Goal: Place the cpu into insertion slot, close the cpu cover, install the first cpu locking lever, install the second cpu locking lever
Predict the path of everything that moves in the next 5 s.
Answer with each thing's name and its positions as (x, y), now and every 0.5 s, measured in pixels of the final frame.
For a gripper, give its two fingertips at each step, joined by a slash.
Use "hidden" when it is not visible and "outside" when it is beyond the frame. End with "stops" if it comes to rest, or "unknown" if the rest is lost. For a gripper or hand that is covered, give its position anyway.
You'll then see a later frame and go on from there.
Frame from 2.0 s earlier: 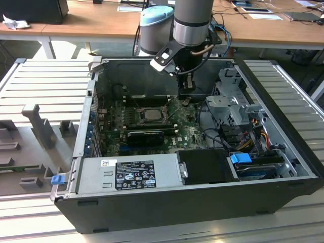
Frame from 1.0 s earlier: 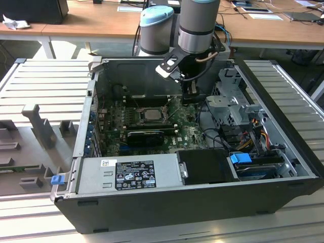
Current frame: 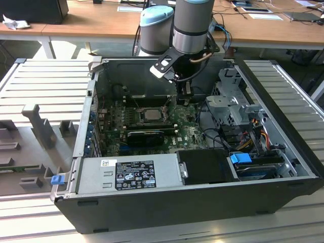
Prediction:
metal CPU socket cover: (170, 107) (168, 107) (167, 106) (165, 106) (161, 107) (154, 113) stops
gripper: (180, 105)/(180, 104) (178, 105)/(178, 104) (176, 105)/(176, 105) (174, 105)/(174, 105) (169, 105)/(169, 105) (167, 105)/(167, 105) (161, 105)/(161, 105) (158, 105)/(158, 105) (154, 107)/(154, 107) stops

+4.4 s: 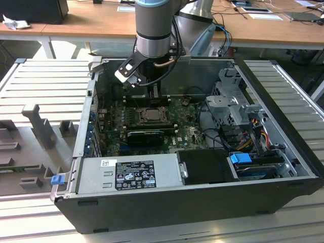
gripper: (153, 108)/(153, 108) (152, 108)/(152, 108) (152, 108)/(152, 107) (152, 107)/(152, 107) (152, 103)/(152, 103) (152, 101)/(152, 101) (152, 100)/(152, 100) (153, 98)/(153, 98) stops

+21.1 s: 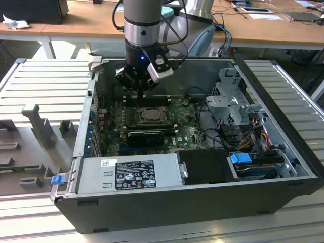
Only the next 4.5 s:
gripper: (140, 100)/(140, 100) (138, 101)/(138, 101) (136, 101)/(136, 101) (134, 101)/(134, 101) (134, 101)/(134, 101) (132, 101)/(131, 101) (129, 101)/(128, 101) (126, 101)/(126, 101) (126, 98)/(126, 98) (127, 97)/(127, 97)

